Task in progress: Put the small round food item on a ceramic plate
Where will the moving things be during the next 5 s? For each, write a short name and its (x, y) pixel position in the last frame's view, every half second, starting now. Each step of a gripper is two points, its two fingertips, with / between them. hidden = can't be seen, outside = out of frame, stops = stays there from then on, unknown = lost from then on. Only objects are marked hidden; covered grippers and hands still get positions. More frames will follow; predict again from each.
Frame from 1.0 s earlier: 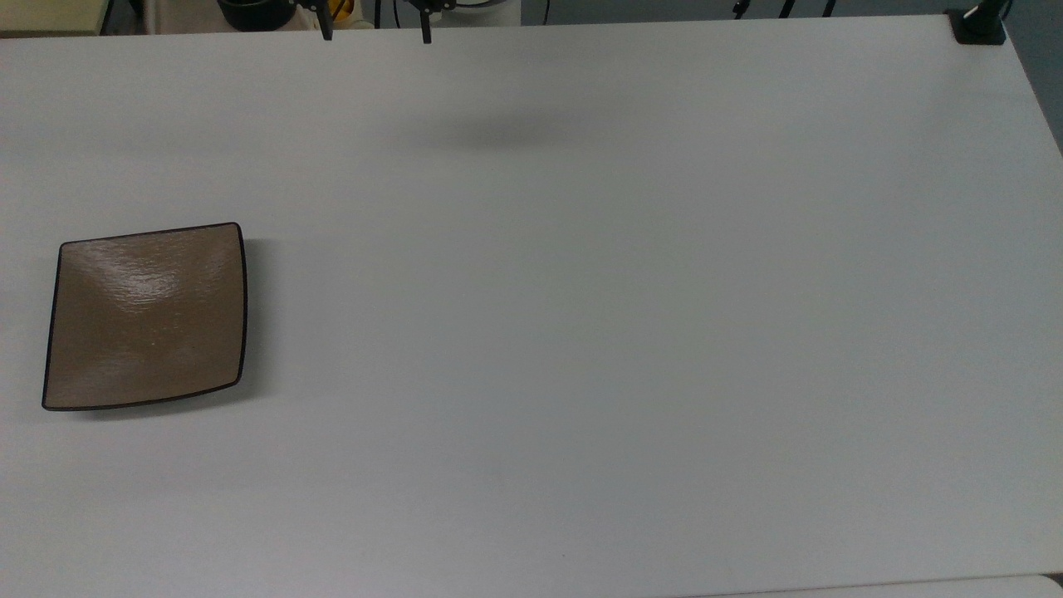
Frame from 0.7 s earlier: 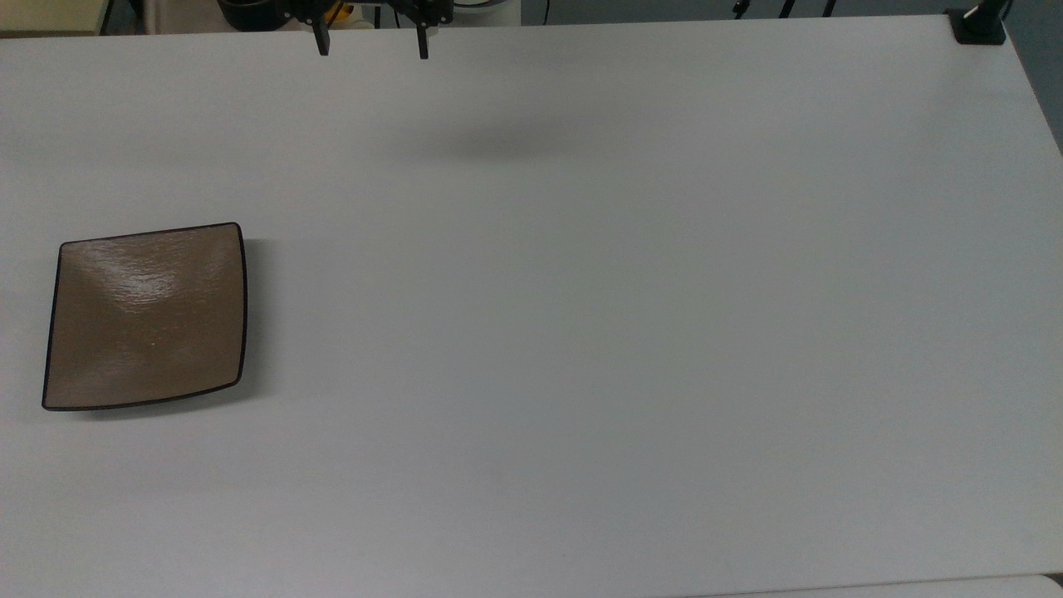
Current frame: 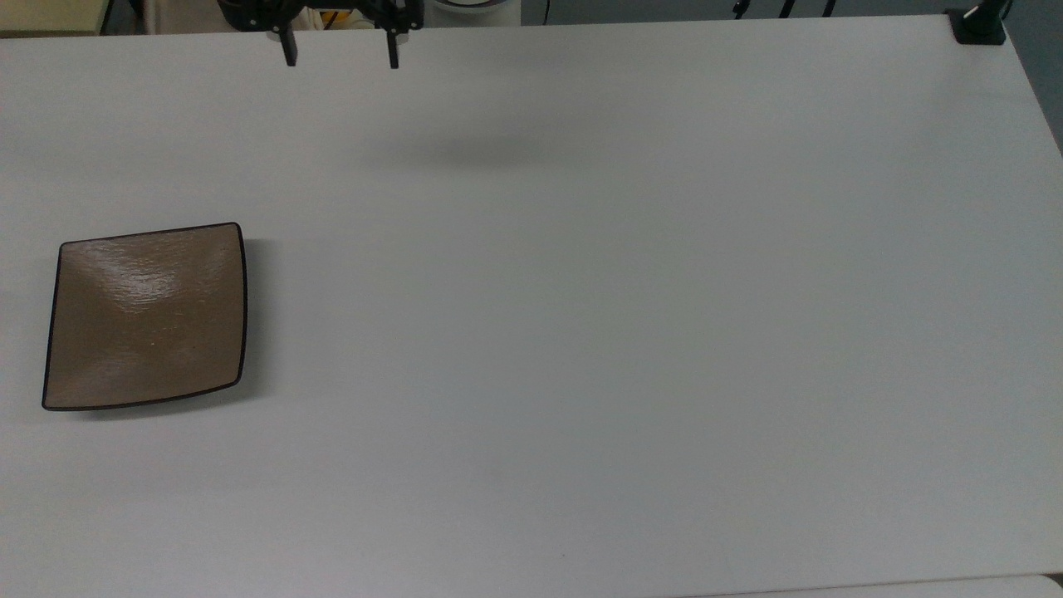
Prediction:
gripper: (299, 60)/(392, 62) (161, 68)/(260, 74) (6, 146)/(101, 162) outside/(15, 233) outside outside outside outside outside outside (2, 249)/(20, 252)

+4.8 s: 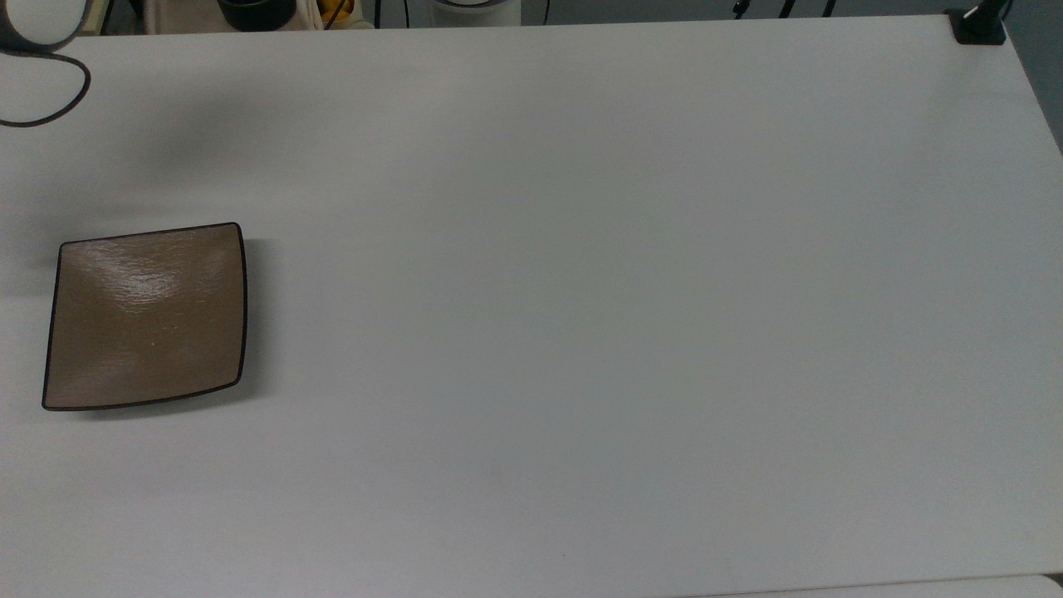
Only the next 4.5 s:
small dark red fruit: hidden (115, 297) (148, 324) (157, 329) stops
gripper: outside (95, 283)/(112, 285) (143, 319)/(174, 323) (120, 313)/(189, 323) (124, 247)/(202, 253) (207, 165)/(288, 170) (319, 82)/(404, 81) (349, 89)/(433, 97) stops

